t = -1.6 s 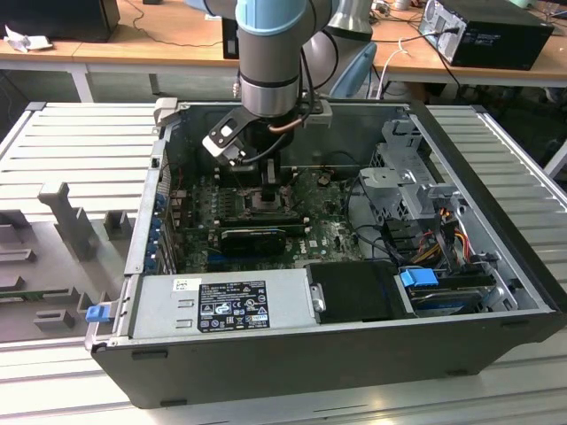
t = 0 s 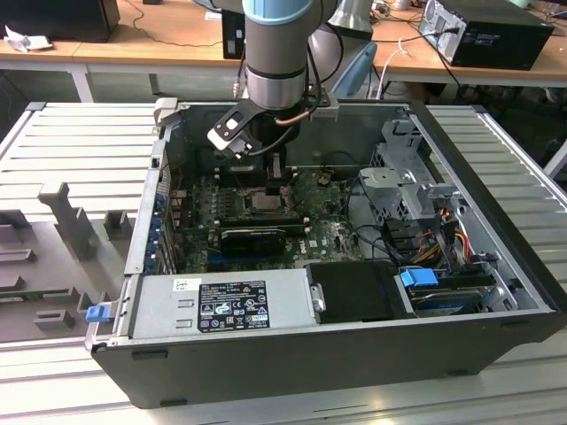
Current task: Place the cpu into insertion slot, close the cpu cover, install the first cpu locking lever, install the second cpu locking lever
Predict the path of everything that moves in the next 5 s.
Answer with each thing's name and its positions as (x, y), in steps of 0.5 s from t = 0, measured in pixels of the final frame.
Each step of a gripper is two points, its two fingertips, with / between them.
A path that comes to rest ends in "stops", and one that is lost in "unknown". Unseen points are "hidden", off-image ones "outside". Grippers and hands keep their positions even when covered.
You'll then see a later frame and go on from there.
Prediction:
gripper: (273, 196)/(273, 196) (275, 194)/(275, 194) (275, 191)/(275, 190) (276, 181)/(276, 181) (284, 177)/(284, 177) (287, 174)/(287, 174) (292, 173)/(292, 173) (302, 173)/(302, 172) (309, 172)/(309, 172) (322, 175)/(322, 175) (321, 181)/(321, 181)

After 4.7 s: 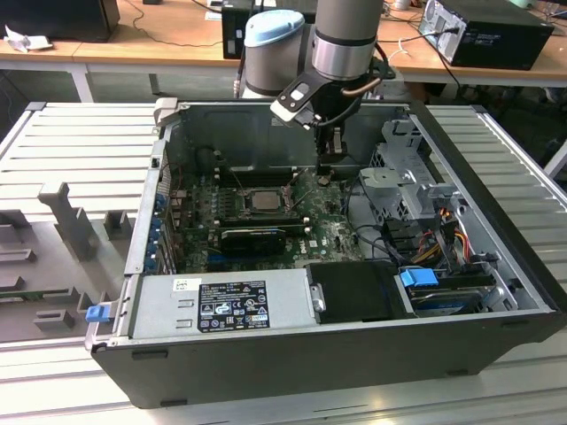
metal CPU cover: (291, 188) (290, 187) (289, 187) (288, 187) (287, 186) (279, 191) (267, 200) stops
second metal locking lever: (301, 199) (298, 198) (296, 197) (293, 196) (290, 195) (286, 195) (283, 195) (279, 198) (276, 201) (273, 204) (270, 207)
gripper: (322, 177)/(322, 177) (317, 183)/(317, 183) (310, 183)/(310, 183) (304, 183)/(304, 183) (300, 184)/(300, 183) (296, 184)/(296, 183) (291, 184)/(291, 184) (287, 184)/(287, 184) (283, 187)/(283, 187) (278, 188)/(278, 188) (273, 188)/(273, 188)

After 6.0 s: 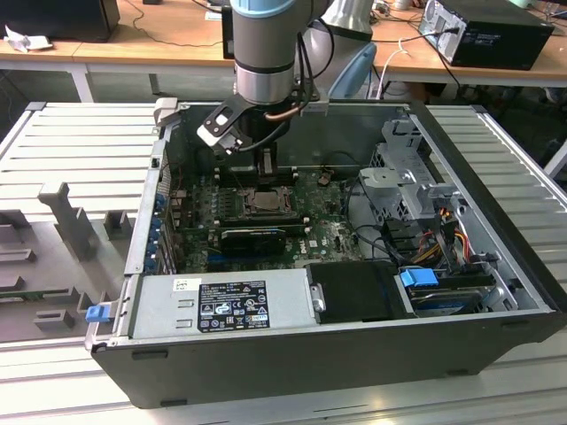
gripper: (264, 192)/(264, 192) (262, 193)/(262, 192) (262, 191)/(262, 191) (262, 191)/(262, 191) (262, 190)/(262, 189) (262, 186)/(262, 186) (262, 182)/(262, 182) stops

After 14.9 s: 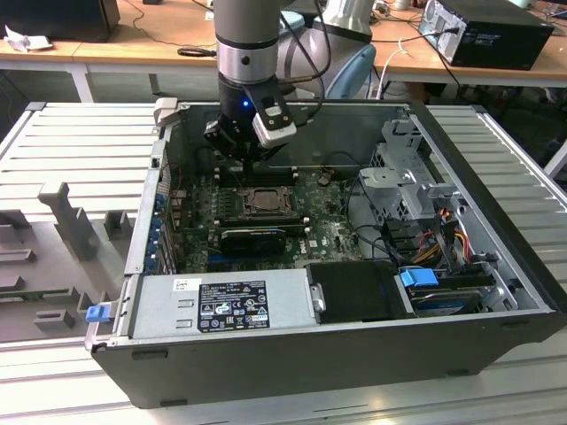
first metal locking lever: (236, 178) (236, 178) (236, 178) (236, 178) (236, 178) (236, 178) (237, 177) (241, 176) (249, 176) (261, 181) (261, 181)
gripper: (248, 179)/(248, 179) (238, 179)/(238, 179) (237, 177)/(237, 177) (230, 177)/(230, 177) (223, 177)/(223, 177) (219, 174)/(219, 174) (220, 169)/(219, 169) (232, 169)/(231, 169) (246, 168)/(245, 168) (254, 165)/(254, 165) (254, 165)/(254, 165)

